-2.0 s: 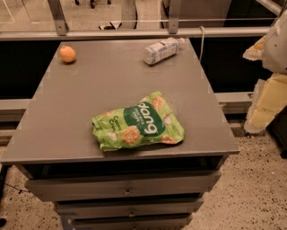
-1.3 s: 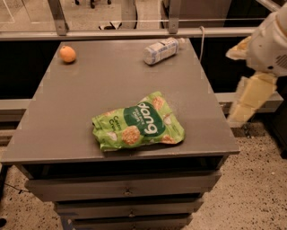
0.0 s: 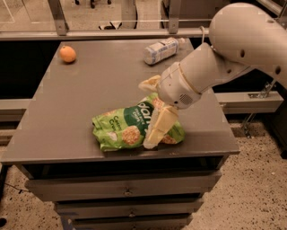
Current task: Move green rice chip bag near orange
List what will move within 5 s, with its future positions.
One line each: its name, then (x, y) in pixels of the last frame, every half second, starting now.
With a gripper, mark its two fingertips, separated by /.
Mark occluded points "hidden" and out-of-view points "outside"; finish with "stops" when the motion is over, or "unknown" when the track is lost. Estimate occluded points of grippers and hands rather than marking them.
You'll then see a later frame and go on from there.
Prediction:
green rice chip bag: (139, 124) (138, 125) (138, 126) (139, 125) (145, 117) (155, 105) (158, 100) (156, 81) (153, 57) (144, 34) (127, 21)
robot gripper: (148, 146)/(139, 86) (133, 148)/(127, 100) (128, 143)/(124, 107) (128, 135)/(126, 108) (133, 125)/(133, 102) (142, 112)/(143, 89) (143, 106)/(145, 83) (142, 86)/(147, 64) (140, 60)/(146, 40) (133, 36)/(140, 18) (117, 22)/(125, 6)

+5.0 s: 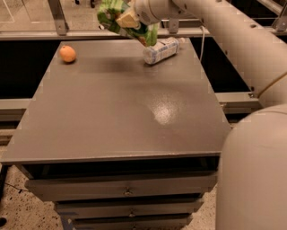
green rice chip bag: (127, 21) (118, 21) (110, 24) (106, 27) (102, 31) (101, 36) (101, 41) (103, 43) (104, 45) stops
robot gripper: (117, 22)/(125, 6) (108, 20)/(116, 7) (100, 22)/(109, 9) (96, 24)/(105, 12) (92, 28)/(101, 16) (91, 32)/(100, 21) (91, 36)/(100, 26) (92, 39)/(101, 28) (93, 40)/(101, 30) (82, 48)/(100, 28) (77, 51)/(100, 27)

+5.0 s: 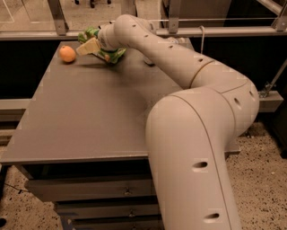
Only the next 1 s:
robot gripper: (77, 51)/(100, 27) (84, 54)/(110, 26) (95, 61)/(130, 26)

